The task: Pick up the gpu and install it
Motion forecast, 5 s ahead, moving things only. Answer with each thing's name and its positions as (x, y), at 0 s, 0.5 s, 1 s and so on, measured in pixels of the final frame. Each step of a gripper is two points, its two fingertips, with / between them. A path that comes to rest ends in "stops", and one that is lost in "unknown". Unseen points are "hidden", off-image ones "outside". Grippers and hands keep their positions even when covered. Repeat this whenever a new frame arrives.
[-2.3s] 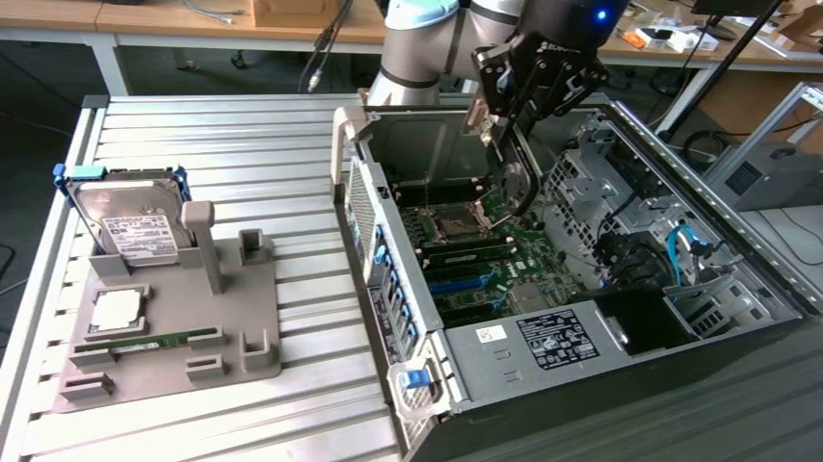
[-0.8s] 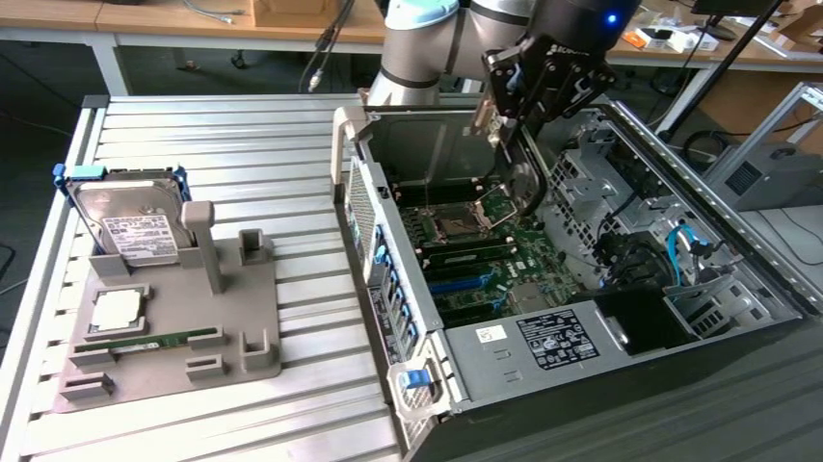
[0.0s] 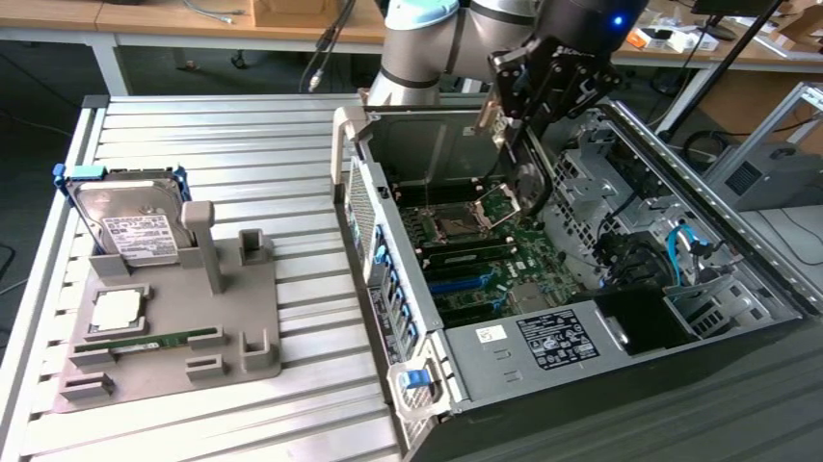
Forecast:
graphics card with black fan: (517, 160) (520, 160) (522, 160) (524, 160) (526, 160) (528, 160) (530, 160) stops
gripper: (526, 141)/(512, 141) (528, 142)/(514, 142) (531, 142)/(516, 142) (532, 142)/(518, 142) (534, 143)/(520, 143) (536, 143)/(522, 143) (538, 144)/(524, 144) (539, 144)/(526, 144) stops

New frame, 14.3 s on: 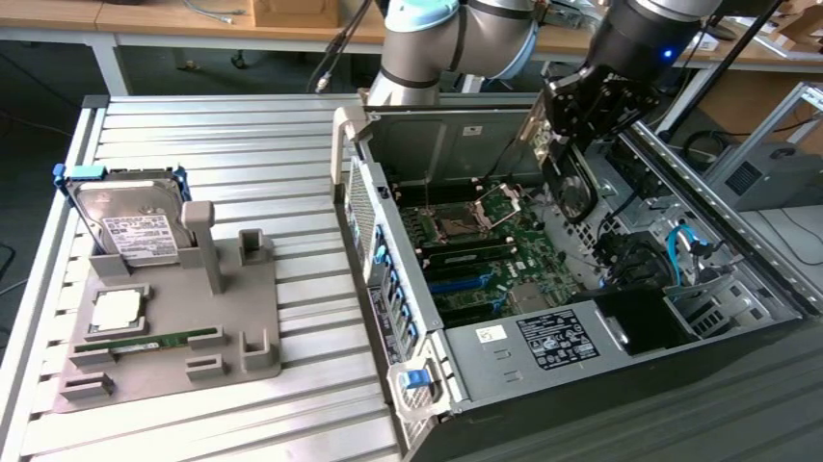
graphics card with black fan: (561, 168) (559, 170) (558, 172) (557, 174) (555, 176) (554, 179) stops
gripper: (571, 155)/(558, 155) (569, 158)/(556, 158) (568, 160)/(555, 160) (566, 161)/(553, 161) (563, 165)/(551, 165) (562, 169)/(549, 169) (562, 172)/(550, 172) stops

